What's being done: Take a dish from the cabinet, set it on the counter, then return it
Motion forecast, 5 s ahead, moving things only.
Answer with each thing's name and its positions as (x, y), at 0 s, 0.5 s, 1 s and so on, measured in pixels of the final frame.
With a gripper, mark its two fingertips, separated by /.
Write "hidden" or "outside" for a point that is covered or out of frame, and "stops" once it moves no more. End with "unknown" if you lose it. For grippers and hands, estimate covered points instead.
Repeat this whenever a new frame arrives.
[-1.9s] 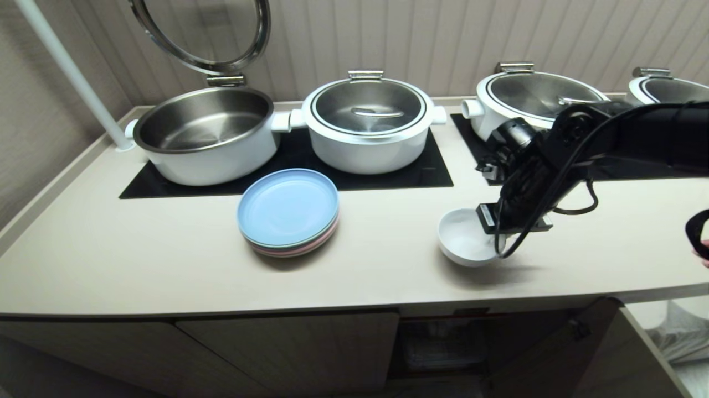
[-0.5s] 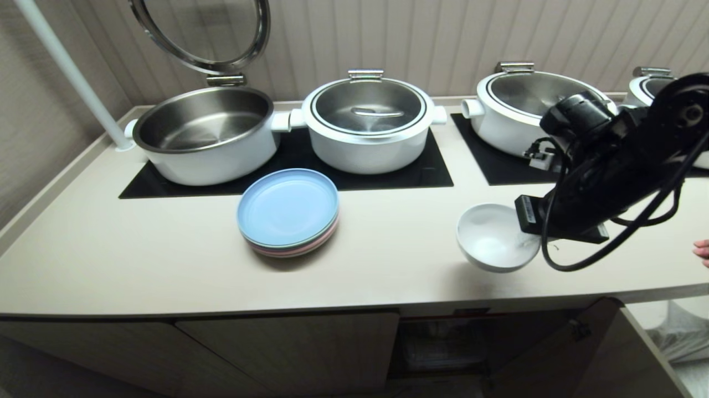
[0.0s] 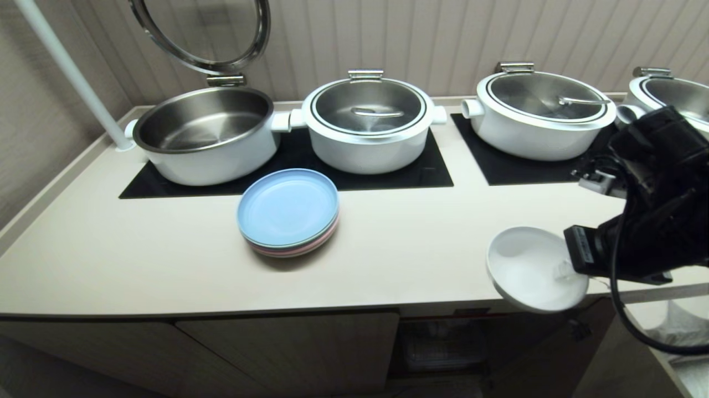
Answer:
robot's right gripper: (558, 271)/(564, 271) (623, 333)/(630, 334) outside outside outside outside stops

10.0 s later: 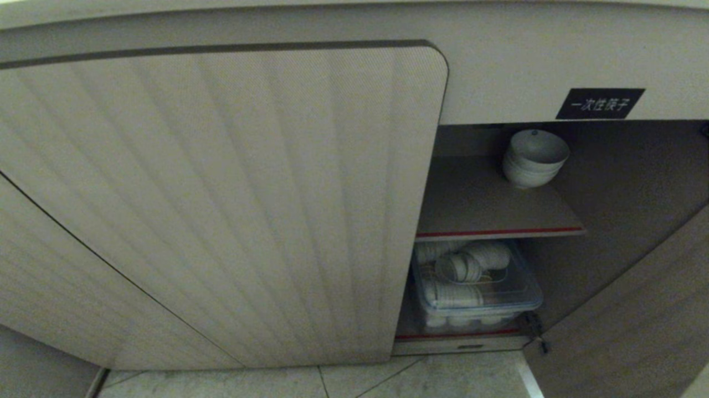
white bowl: hidden hidden hidden hidden hidden hidden hidden hidden hidden (533, 338) (525, 315)
robot's right gripper: outside outside outside outside outside outside outside outside (570, 369)/(575, 368) (542, 332)/(548, 333) (535, 316)/(541, 318)

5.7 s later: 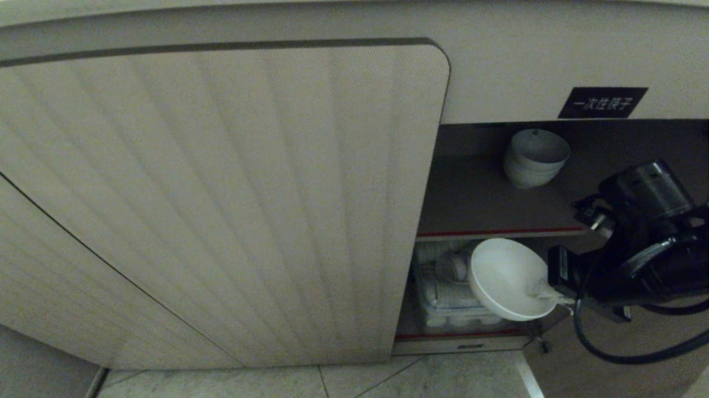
white bowl: (514, 280) (509, 264) (503, 249) (497, 236) (493, 230) (489, 221) (485, 211) (483, 206) stops
robot's right gripper: (530, 292)/(535, 294) (525, 279)/(531, 282) (518, 262)/(523, 265) (513, 251)/(518, 254) (513, 244)/(518, 247) (509, 237)/(514, 241) (503, 227)/(508, 230) (500, 220)/(505, 224) (500, 220)/(504, 224) (497, 219)/(501, 222) (495, 219)/(499, 223)

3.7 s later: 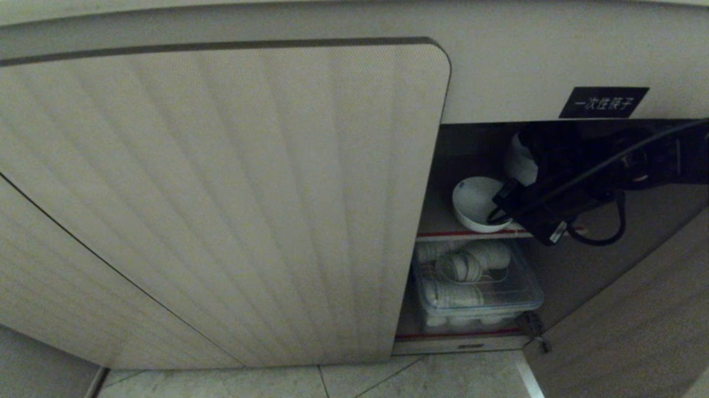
robot's right gripper: (500, 220)/(505, 224) (499, 219)/(504, 223) (495, 219)/(500, 222) (494, 219)/(498, 223) (493, 218)/(496, 222) (491, 220)/(495, 223) (488, 218)/(492, 222) stops

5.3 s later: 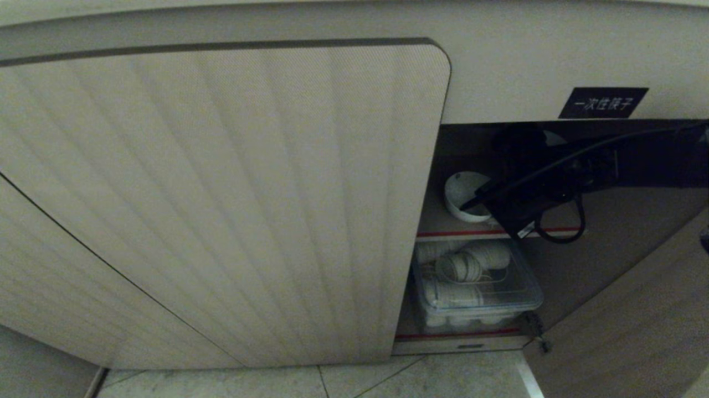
robot's right gripper: (484, 216)/(487, 220) (477, 210)/(493, 228) (472, 202)/(499, 232) (470, 196)/(505, 226) (465, 193)/(505, 222) (465, 197)/(508, 222) (465, 198)/(510, 219) (464, 195)/(510, 215) (464, 195)/(511, 210) (466, 192)/(514, 205) (470, 192)/(518, 204)

